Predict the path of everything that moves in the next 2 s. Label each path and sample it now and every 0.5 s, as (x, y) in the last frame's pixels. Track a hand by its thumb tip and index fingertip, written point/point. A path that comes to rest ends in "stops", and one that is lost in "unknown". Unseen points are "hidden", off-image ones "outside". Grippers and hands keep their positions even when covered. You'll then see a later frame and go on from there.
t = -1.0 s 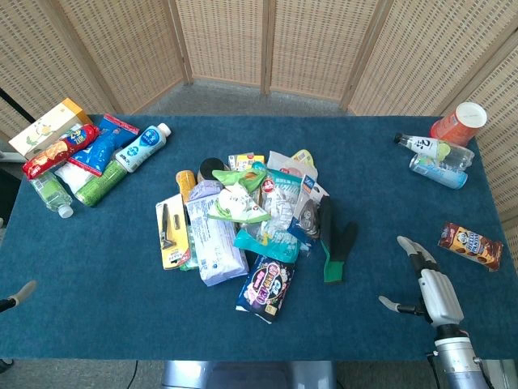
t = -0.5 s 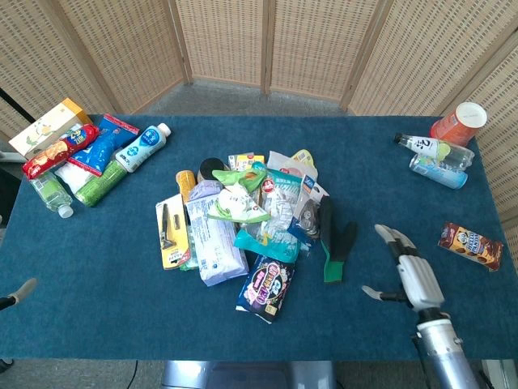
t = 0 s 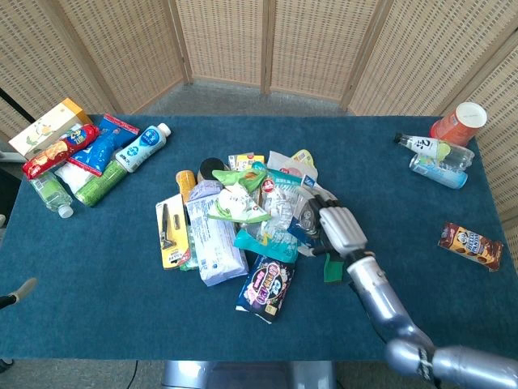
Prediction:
green and white pouch: (239, 195) (239, 194) (234, 196) (225, 210) (229, 195)
small orange bottle: (188, 189) (188, 189) (188, 189) (177, 192) (175, 191)
lavender soft packet: (206, 192) (206, 192) (205, 191) (202, 198) (200, 204)
small green clear packet: (190, 249) (190, 249) (190, 249) (182, 255) (180, 256)
left robot hand: (35, 280)/(4, 216) (41, 277)/(15, 215) stops
right robot hand: (299, 248)/(296, 188) (268, 224)/(262, 165) (244, 218)/(234, 169) (237, 223)/(231, 189) (244, 204)/(239, 171)

